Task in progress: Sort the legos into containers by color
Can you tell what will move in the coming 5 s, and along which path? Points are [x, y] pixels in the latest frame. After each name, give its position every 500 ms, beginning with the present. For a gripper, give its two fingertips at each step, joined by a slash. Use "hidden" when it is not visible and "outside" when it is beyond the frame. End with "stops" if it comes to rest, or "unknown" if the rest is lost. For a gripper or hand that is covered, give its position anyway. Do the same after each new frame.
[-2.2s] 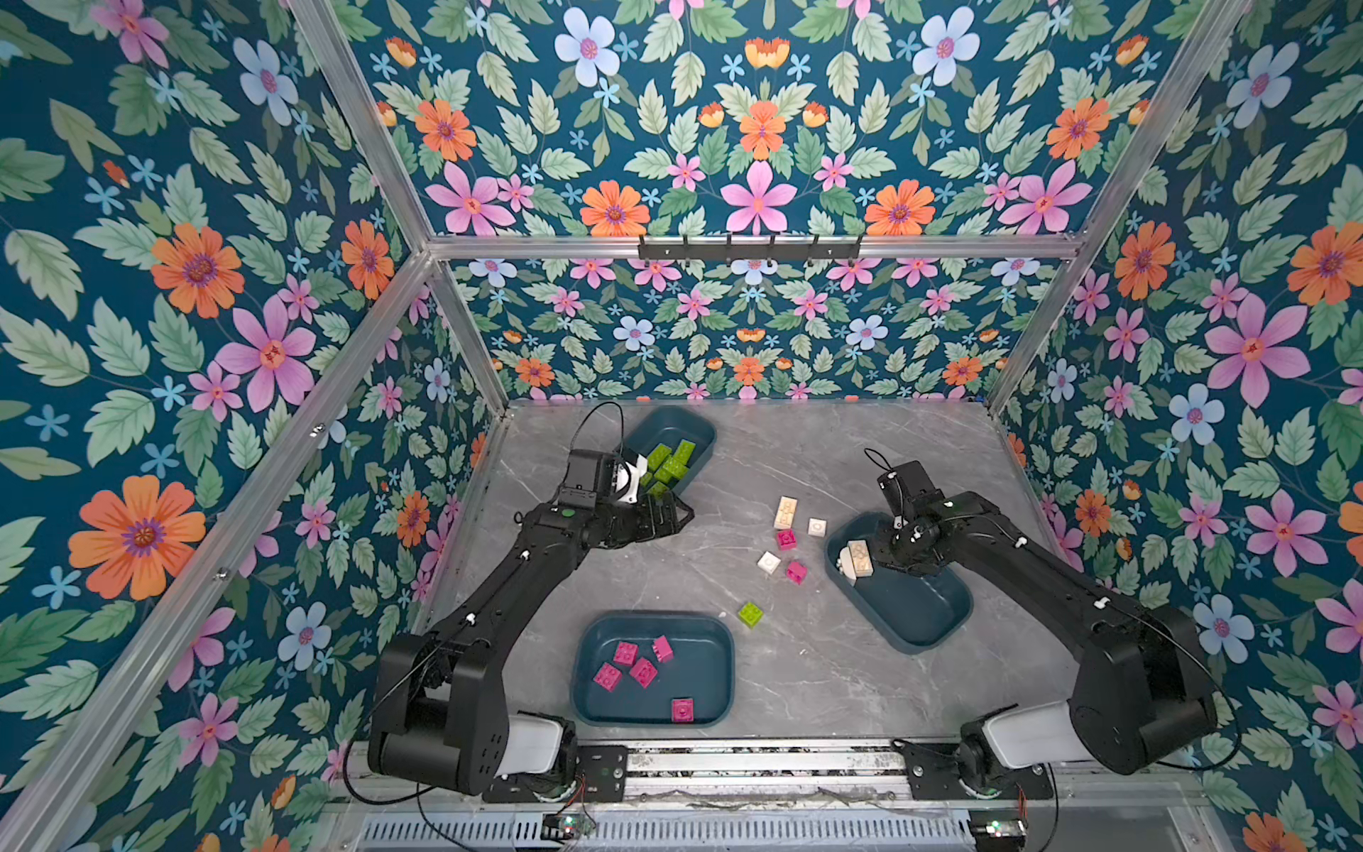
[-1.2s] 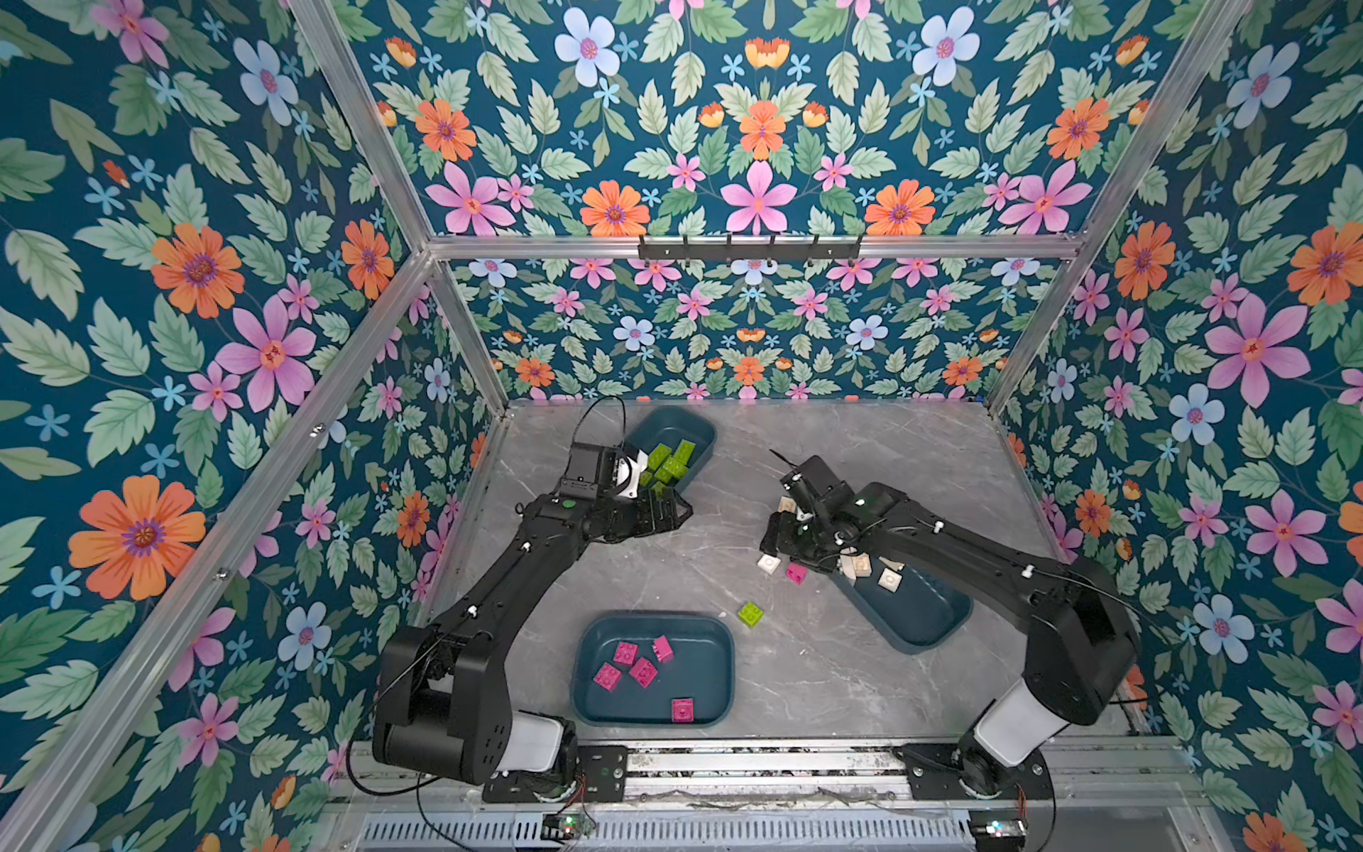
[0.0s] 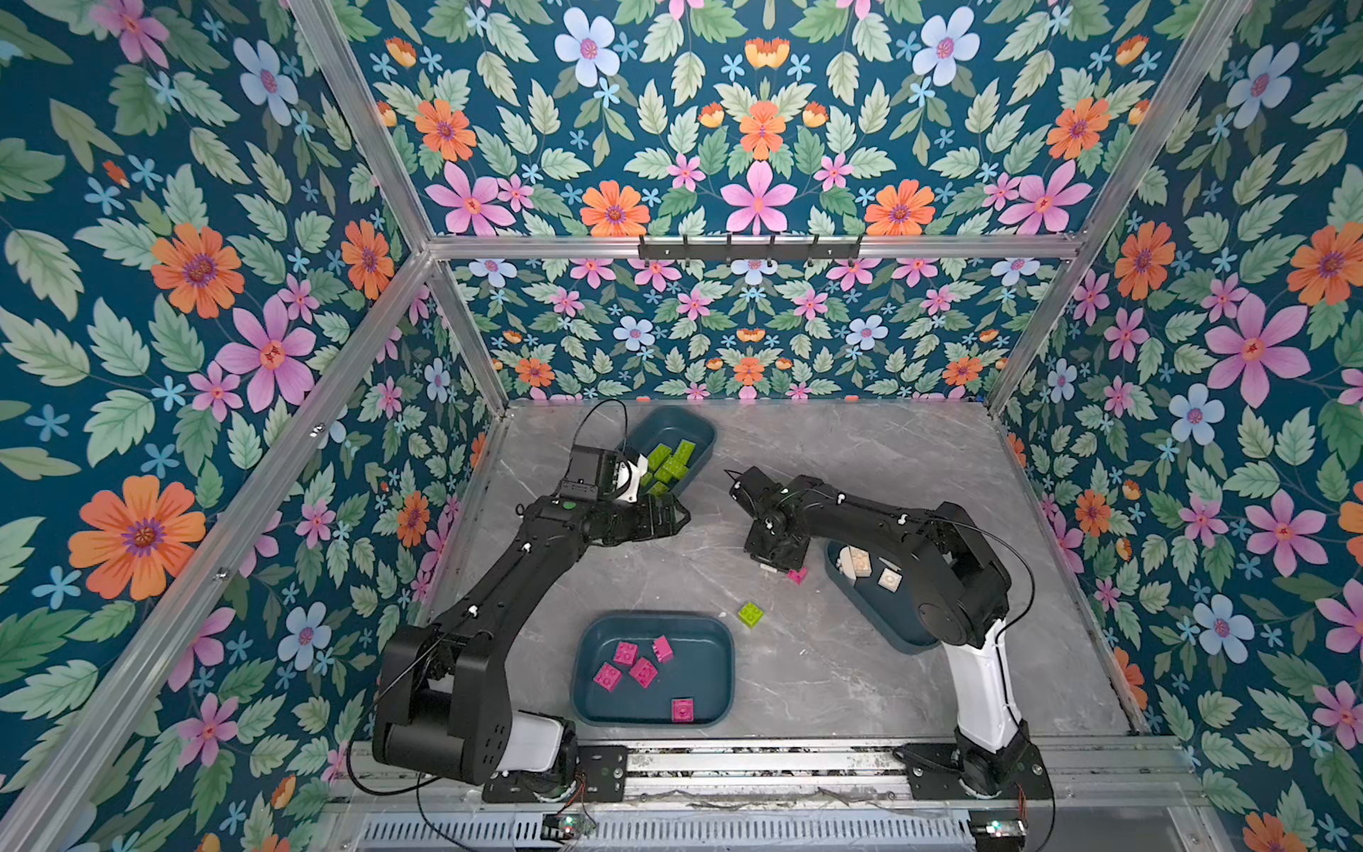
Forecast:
white square lego brick: [769, 562] [814, 579] [859, 595] [886, 605] [886, 605] [886, 605] [886, 605] [886, 605] [886, 605] [886, 605] hidden
green lego brick: [750, 613] [750, 613] [750, 613] [750, 613] [750, 613] [750, 613] [750, 613] [752, 616] [738, 528] [695, 462] [666, 472]
robot's left gripper: [645, 525]/[688, 517] [654, 520]/[695, 510] [663, 520]/[703, 510] [656, 515]/[698, 506] [641, 524]/[686, 517] [634, 537]/[680, 531] [634, 536]/[680, 531] [633, 537]/[678, 532] [626, 524]/[672, 518] [611, 516]/[659, 506] [600, 519]/[648, 507]
robot's right gripper: [765, 559]/[777, 563] [840, 540]/[853, 547] [868, 579]/[889, 590] [813, 545]/[846, 558] [742, 590]/[778, 593] [736, 599]/[770, 614] [738, 603]/[761, 617] [746, 609]/[760, 616] [732, 522]/[746, 529] [688, 454]/[700, 458] [657, 458]/[670, 464]

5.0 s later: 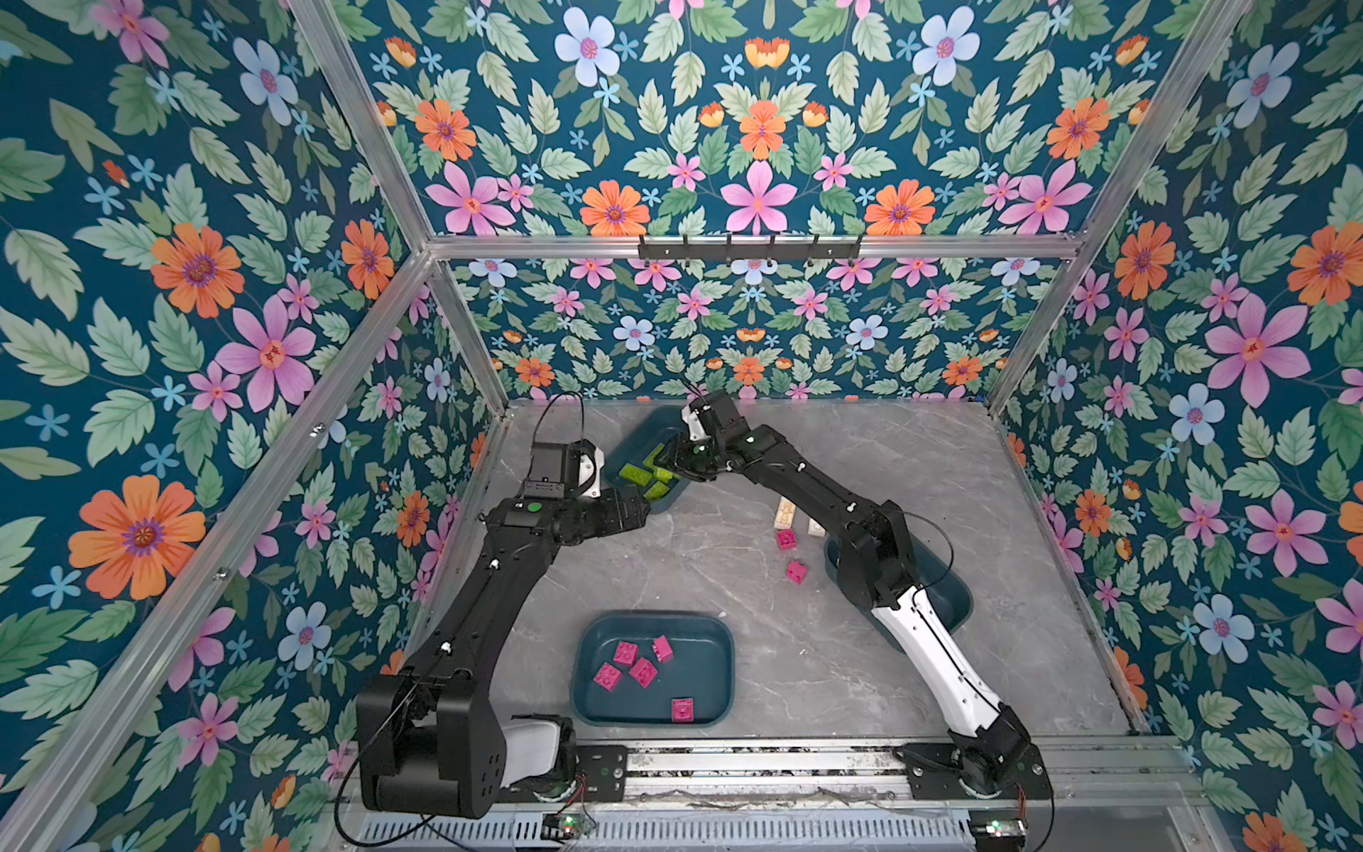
long cream lego brick: [786, 513] [786, 513] [786, 513] [786, 513] [786, 513] [821, 519] [887, 567] [911, 599] stops
robot's left gripper: [600, 519]/[648, 507] [605, 522]/[652, 511] [614, 523]/[658, 511] [614, 523]/[659, 510] [615, 524]/[659, 512] [616, 523]/[660, 511] [632, 522]/[674, 509] stops
robot's right gripper: [655, 459]/[671, 465] [686, 454]/[712, 460] [770, 497]/[805, 504] [776, 510]/[803, 519] [778, 510]/[793, 514] [801, 500]/[815, 503] [885, 560]/[900, 565] [911, 596]/[928, 604] [886, 552]/[911, 564] [820, 504]/[853, 514] [805, 511]/[839, 518]

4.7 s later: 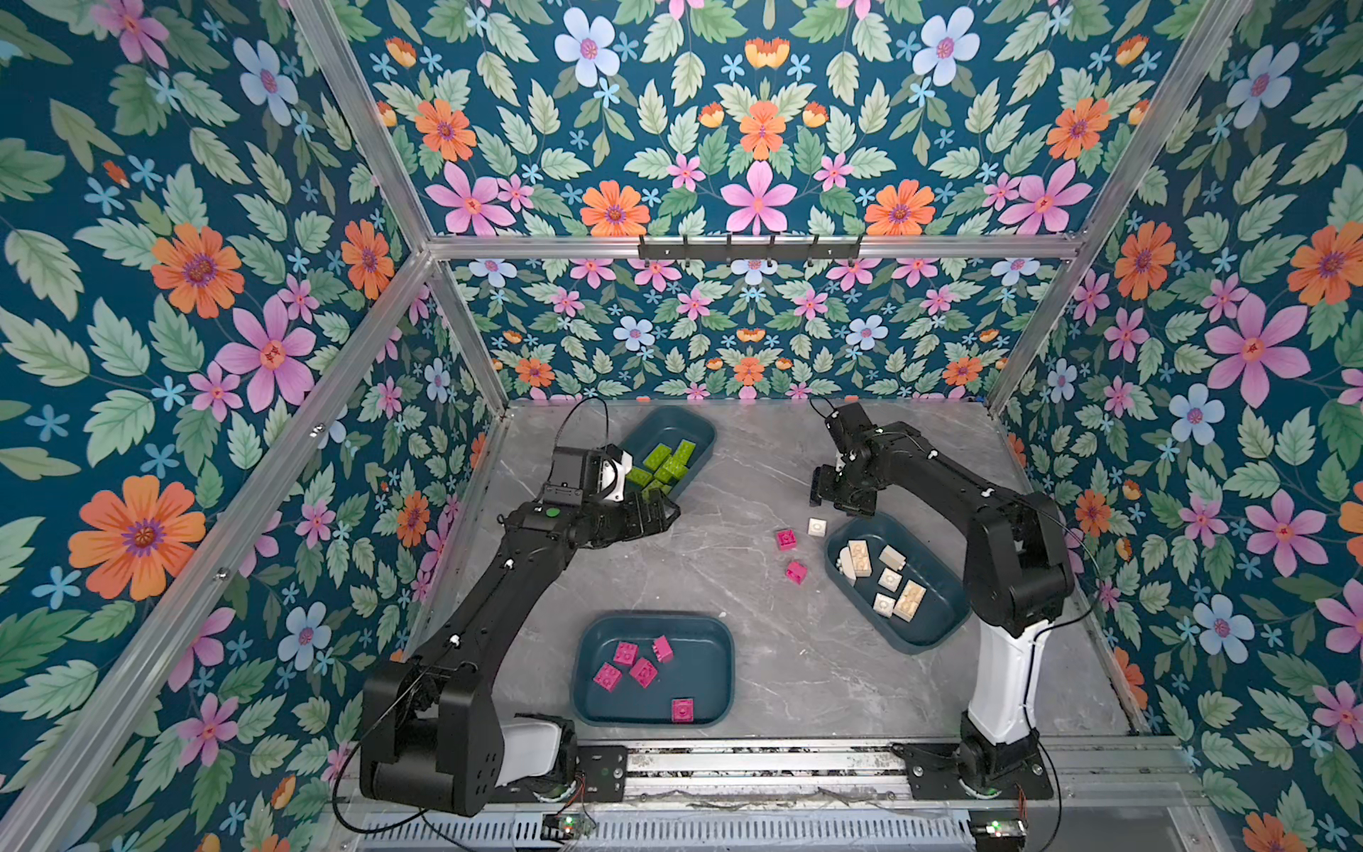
white square lego brick: [818, 526] [818, 526] [813, 528] [817, 514] [861, 544] [875, 582] [873, 599] [873, 599] [873, 599] [873, 599] hidden
robot's left gripper: [634, 523]/[678, 511] [633, 531]/[677, 520] [633, 534]/[677, 524] [632, 535]/[676, 525] [647, 526]/[689, 515] [662, 526]/[702, 515] [658, 528]/[700, 517] [655, 526]/[698, 516] [652, 529]/[695, 519] [641, 528]/[685, 517] [607, 534]/[652, 518]
robot's right gripper: [813, 503]/[847, 512] [801, 516]/[834, 522] [798, 524]/[820, 526] [803, 520]/[817, 521] [858, 527]/[874, 529] [871, 579]/[890, 585] [850, 554]/[878, 563] [781, 535]/[812, 536] [776, 541]/[795, 539] [751, 539]/[765, 537] [676, 637]/[688, 627]

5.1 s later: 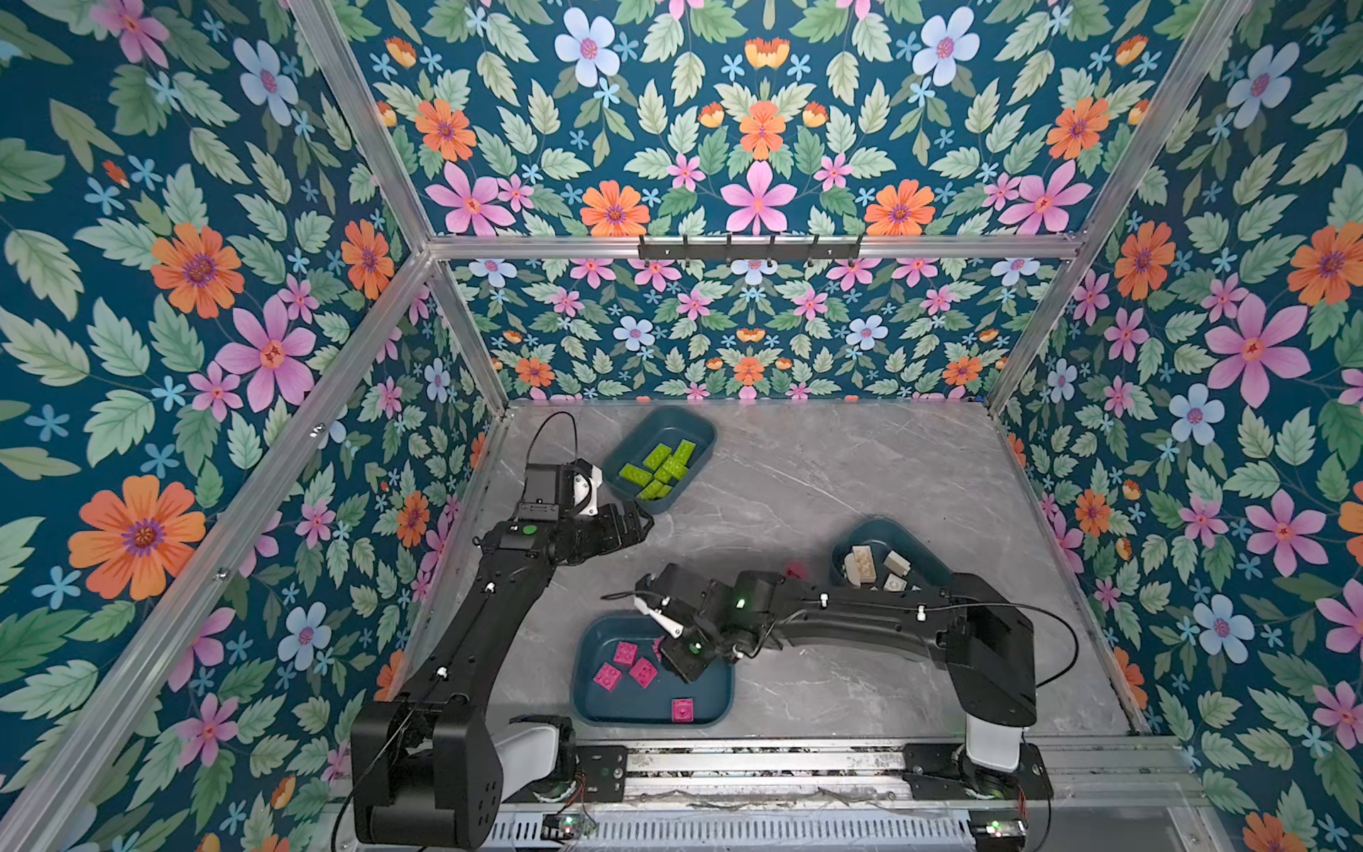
pink lego brick: [794, 571] hidden hidden hidden hidden hidden hidden hidden [679, 669] stops
robot's left gripper: [606, 537]/[650, 521] [608, 541]/[652, 524] [612, 538]/[655, 522] [612, 542]/[655, 526] [612, 547]/[655, 532] [611, 547]/[655, 533] [610, 544]/[654, 529] [608, 544]/[652, 529] [576, 529]/[628, 520] [545, 533]/[597, 525] [535, 534]/[586, 523]
robot's right gripper: [668, 660]/[679, 648] [648, 680]/[669, 650] [744, 601]/[771, 577] [786, 573]/[804, 557] [786, 576]/[800, 562] [787, 572]/[794, 565] [700, 622]/[706, 612] [669, 671]/[683, 647] [735, 585]/[765, 557] [885, 510]/[937, 510] [910, 528]/[962, 535]

